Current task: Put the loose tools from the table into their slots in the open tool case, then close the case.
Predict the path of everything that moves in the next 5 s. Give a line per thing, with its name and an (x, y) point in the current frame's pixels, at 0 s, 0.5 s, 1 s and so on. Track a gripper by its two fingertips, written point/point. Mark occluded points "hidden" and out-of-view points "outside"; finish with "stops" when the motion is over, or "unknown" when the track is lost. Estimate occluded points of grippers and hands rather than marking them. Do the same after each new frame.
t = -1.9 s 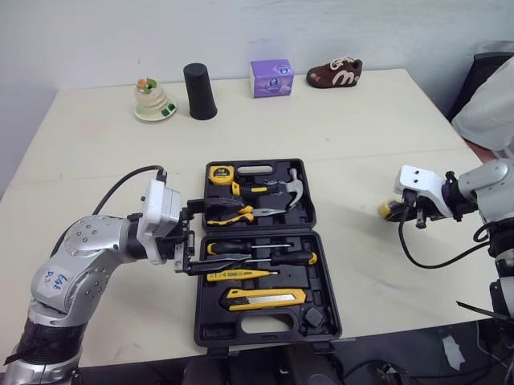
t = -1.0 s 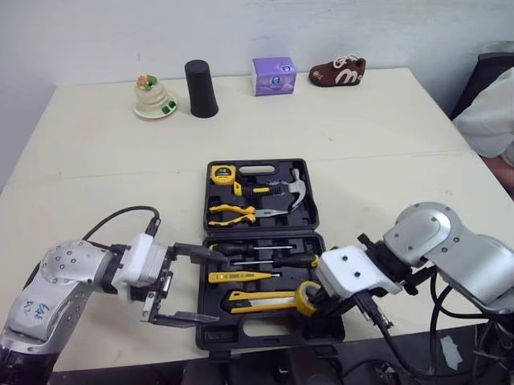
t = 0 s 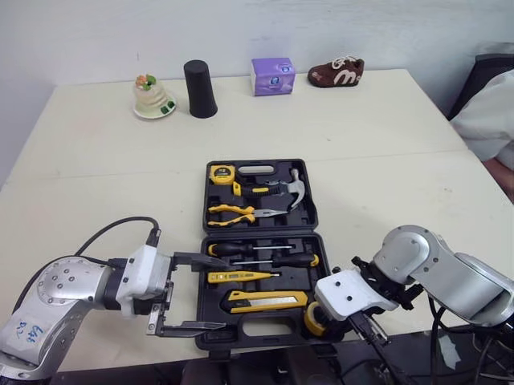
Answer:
yellow tape roll: (319, 319) (318, 319) (317, 319) (316, 318) (318, 320) (320, 322) (316, 317) (324, 311) (326, 307) stops
left gripper: (231, 265)/(226, 325) (227, 261)/(222, 319) (222, 258)/(218, 314) (218, 254)/(214, 308) (200, 235)/(201, 280) (186, 213)/(194, 237) (208, 233)/(206, 237) (202, 227)/(207, 238) (183, 201)/(201, 214) (197, 197)/(208, 205) (212, 207)/(213, 212)
right gripper: (316, 313)/(323, 330) (309, 313)/(314, 326) (303, 313)/(305, 322) (296, 313)/(296, 318) (309, 291)/(309, 297) (327, 245)/(328, 250) (323, 233)/(323, 237) (327, 225)/(326, 234) (343, 205)/(341, 212) (326, 194)/(325, 198) (306, 197)/(306, 202)

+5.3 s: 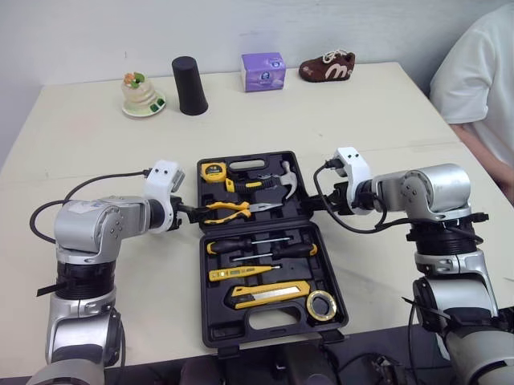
yellow tape roll: (321, 306) (325, 291) (312, 269) hidden hidden hidden hidden hidden hidden hidden hidden
black plastic tool case: (264, 250) (266, 239) (269, 215) (271, 219) (272, 242) (284, 244) (284, 244) (284, 243) (287, 239) stops
left gripper: (210, 209)/(211, 214) (214, 205)/(214, 210) (206, 179)/(209, 186) (171, 179)/(185, 191) (118, 197)/(147, 217) (203, 160)/(220, 187) (242, 176)/(244, 182) (232, 202)/(234, 207) (238, 192)/(240, 197) (251, 185)/(253, 190) (293, 194)/(295, 199)
right gripper: (302, 201)/(302, 205) (301, 188)/(301, 192) (318, 180)/(315, 186) (358, 188)/(344, 203) (414, 209)/(382, 237) (414, 249)/(384, 279) (345, 305)/(343, 310) (321, 278)/(319, 282) (343, 256)/(340, 260) (360, 237)/(356, 242) (359, 233)/(356, 237)

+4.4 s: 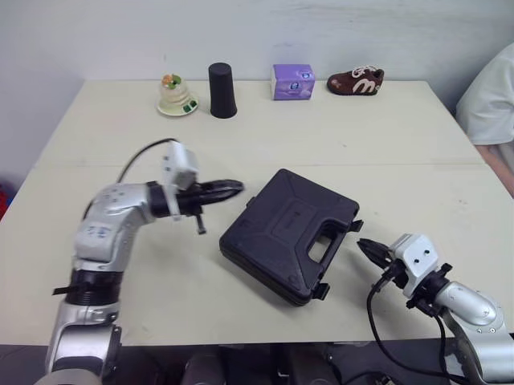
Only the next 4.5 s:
black plastic tool case: (289, 237) (288, 237) (287, 237) (283, 237) (276, 238) (281, 237) (283, 238) (280, 238) (276, 236) (281, 237)
left gripper: (243, 184)/(244, 188) (285, 192)/(286, 197) (327, 200)/(328, 206) (342, 206)/(343, 212) (339, 211)/(338, 217) (320, 237)/(318, 242) (298, 269)/(295, 275) (299, 270)/(296, 276) (274, 255)/(275, 267) (177, 205)/(192, 241)
right gripper: (360, 238)/(357, 243) (359, 234)/(356, 238) (358, 229)/(355, 233) (350, 225)/(348, 229) (339, 221)/(337, 225) (335, 251)/(333, 255) (322, 286)/(320, 291) (313, 288)/(310, 294) (339, 269)/(332, 281) (448, 225)/(418, 261)

